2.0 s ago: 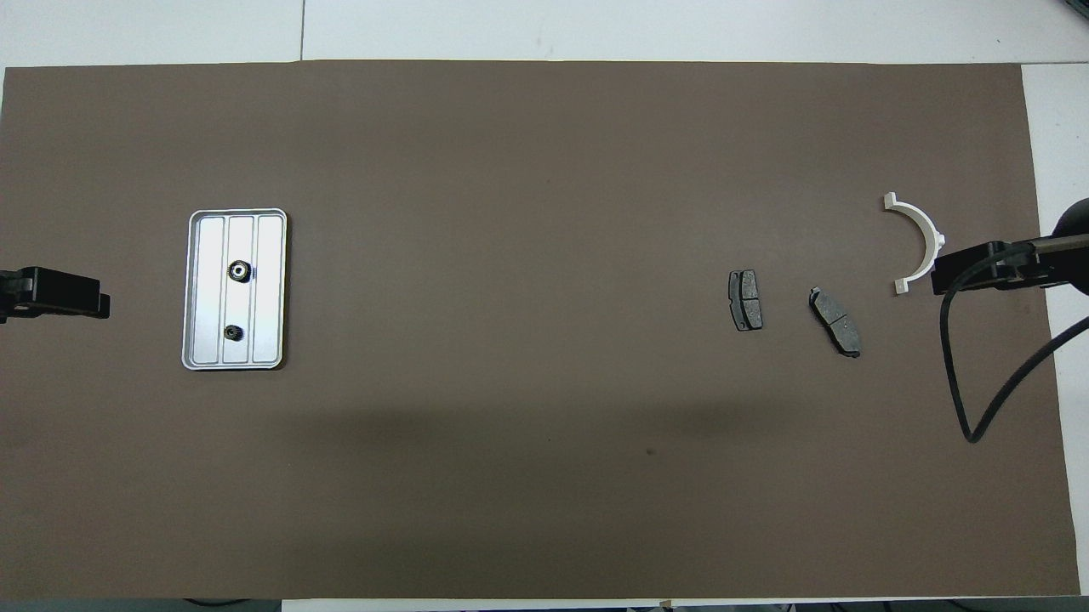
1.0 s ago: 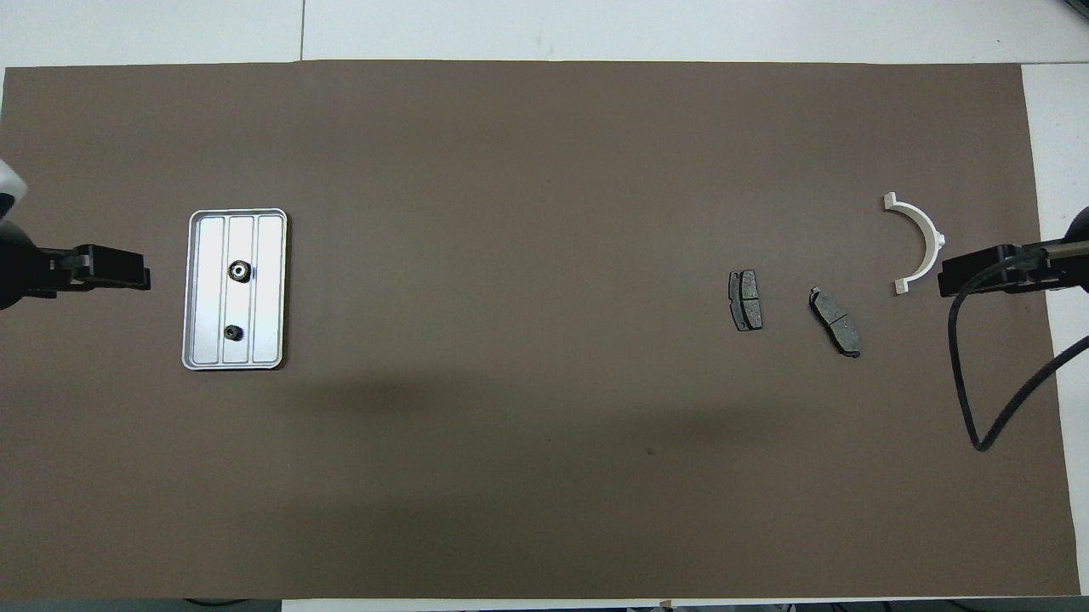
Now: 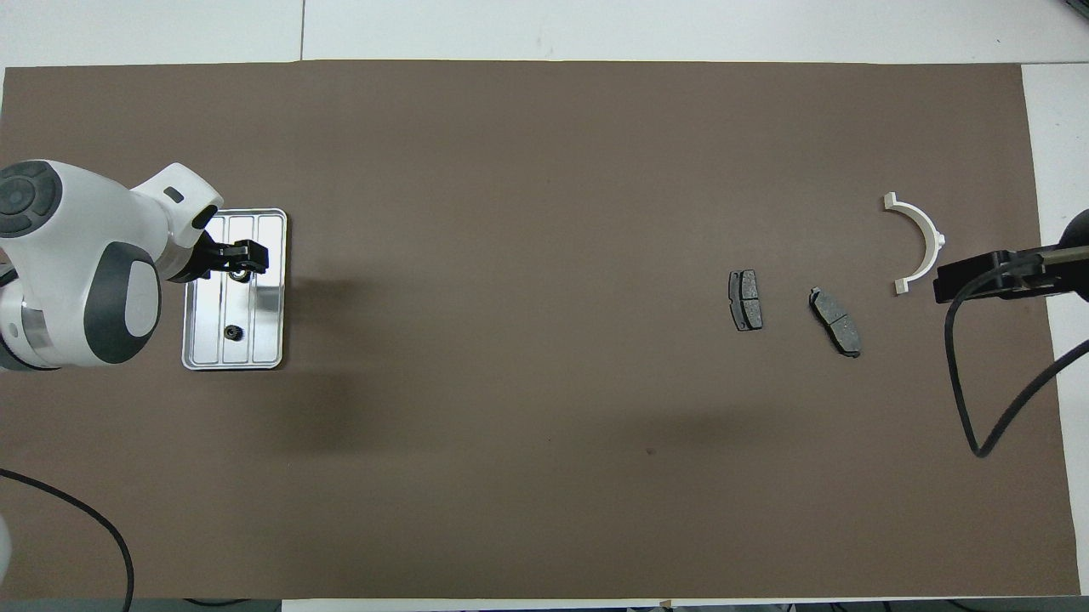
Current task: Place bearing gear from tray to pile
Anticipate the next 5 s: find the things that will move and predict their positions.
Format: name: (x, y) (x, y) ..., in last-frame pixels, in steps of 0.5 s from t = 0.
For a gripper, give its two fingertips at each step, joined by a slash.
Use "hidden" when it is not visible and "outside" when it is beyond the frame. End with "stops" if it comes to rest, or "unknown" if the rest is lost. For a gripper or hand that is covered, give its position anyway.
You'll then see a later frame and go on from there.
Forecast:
larger black bearing gear: (240, 270) (240, 270) (240, 270) (259, 265) (344, 240) hidden hidden (497, 296) (497, 296) (497, 296) hidden
robot's left gripper: (257, 264)/(205, 269) (244, 261)/(198, 266) (250, 261)/(208, 266) (245, 263)/(222, 266) (334, 228)/(312, 234) (492, 263)/(472, 271) (503, 284)/(481, 292) (469, 257)/(412, 278) (312, 310)/(248, 318) (251, 324)/(195, 330) (242, 325)/(198, 330)
robot's right gripper: (1044, 284)/(943, 290) (990, 293)/(898, 301) (857, 296)/(783, 299) (805, 286)/(736, 289) (796, 288)/(727, 291) (807, 284)/(739, 286) (809, 283)/(740, 286) (801, 287)/(732, 286) (705, 321)/(636, 307) (623, 318)/(559, 299) (562, 305)/(506, 285)

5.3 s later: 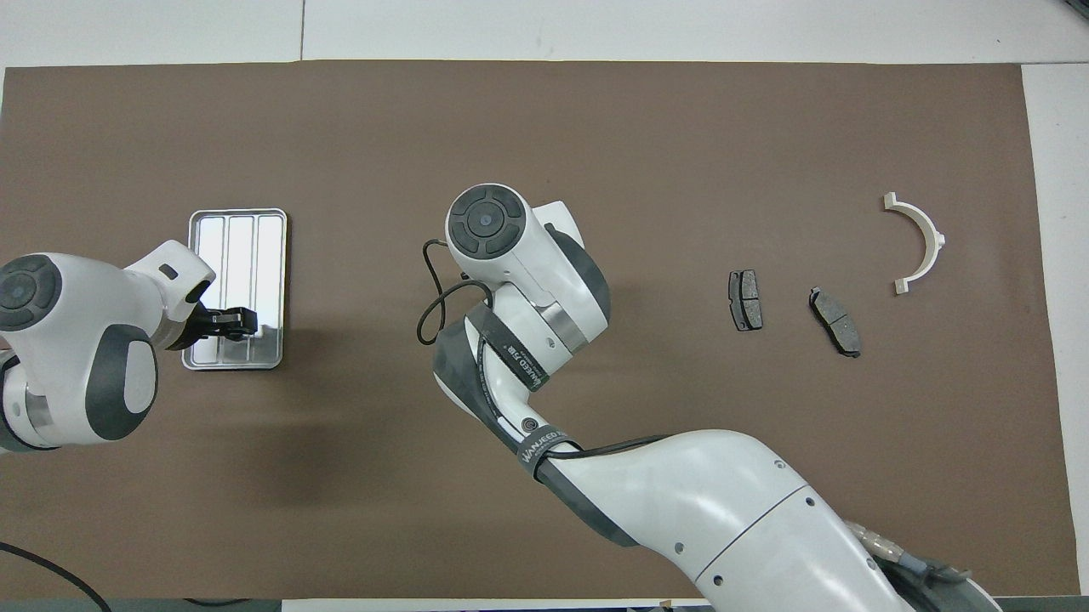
smaller black bearing gear: (233, 332) (233, 332) (233, 332) (231, 321) (226, 305) (237, 289) (264, 279) hidden hidden hidden (487, 291)
robot's left gripper: (246, 324)/(203, 329) (248, 326)/(211, 330) (247, 327)/(215, 331) (242, 326)/(227, 327) (224, 299)/(208, 301) (236, 292)/(220, 295) (244, 288)/(228, 291) (370, 256)/(354, 262) (493, 276)/(479, 281) (495, 287)/(478, 293) (387, 233)/(325, 258)
robot's right gripper: (547, 290)/(492, 270) (524, 298)/(469, 281) (520, 300)/(471, 284) (520, 301)/(477, 286) (516, 301)/(478, 288) (507, 298)/(487, 291) (547, 284)/(526, 278) (743, 209)/(714, 211) (850, 176)/(826, 183) (821, 187)/(800, 193) (819, 182)/(798, 188)

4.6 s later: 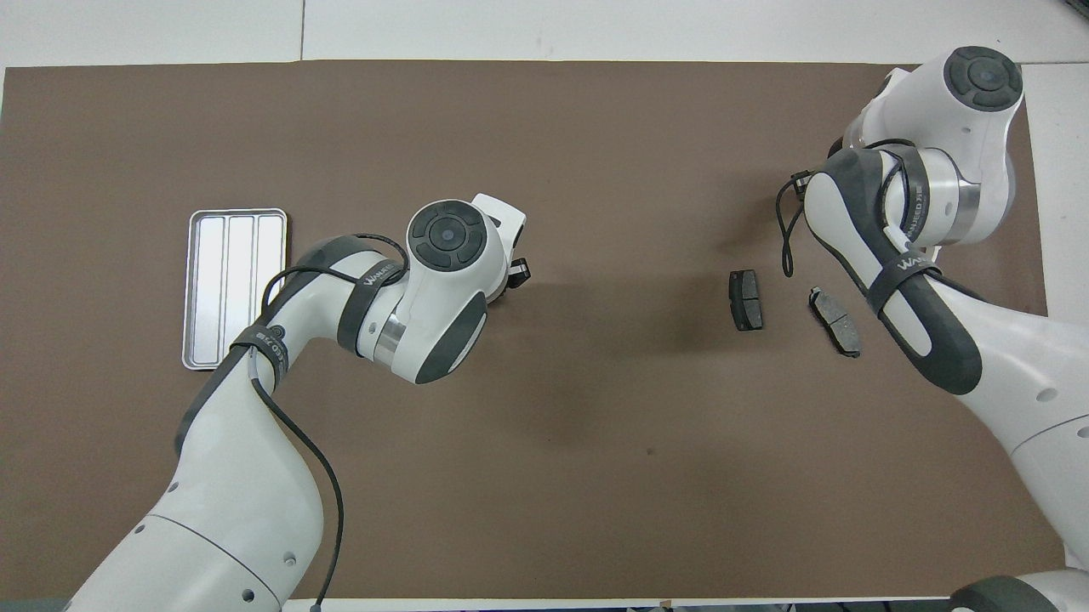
robot's left gripper: (493, 286)/(470, 294) (316, 229)/(247, 251) (247, 234)/(174, 256) (183, 255)/(103, 284) (163, 259)/(83, 289) (121, 261)/(41, 290) (134, 261)/(54, 288) (139, 262)/(57, 287) (124, 270)/(36, 296) (114, 271)/(25, 297) (113, 271)/(24, 297)
robot's right gripper: (823, 187)/(802, 193) (818, 182)/(797, 188) (825, 182)/(788, 193) (798, 191)/(739, 201) (634, 259)/(568, 245) (536, 317)/(476, 298) (525, 310)/(469, 293) (525, 310)/(474, 293) (517, 304)/(480, 290) (505, 296)/(488, 289) (509, 293)/(492, 286)

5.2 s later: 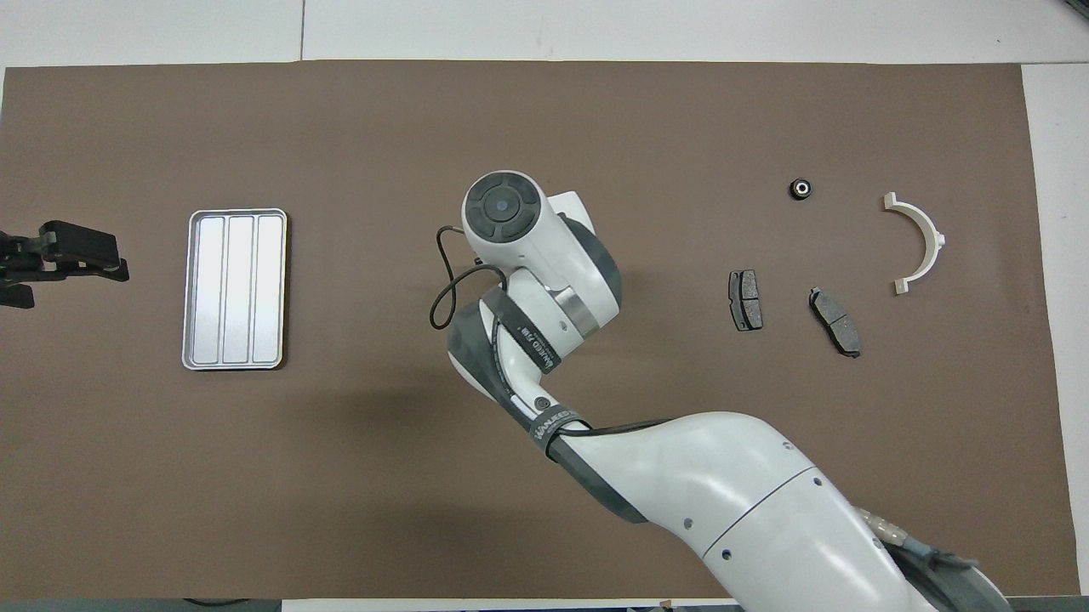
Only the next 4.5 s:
robot's right gripper: (537, 273)/(522, 267) (670, 201)/(653, 200) (758, 172)/(742, 175) (756, 193)/(742, 195) (760, 192)/(734, 198) (784, 184)/(727, 194) (804, 172)/(745, 182) (893, 173)/(820, 181) (1019, 226)/(923, 234) (1036, 279)/(939, 285)

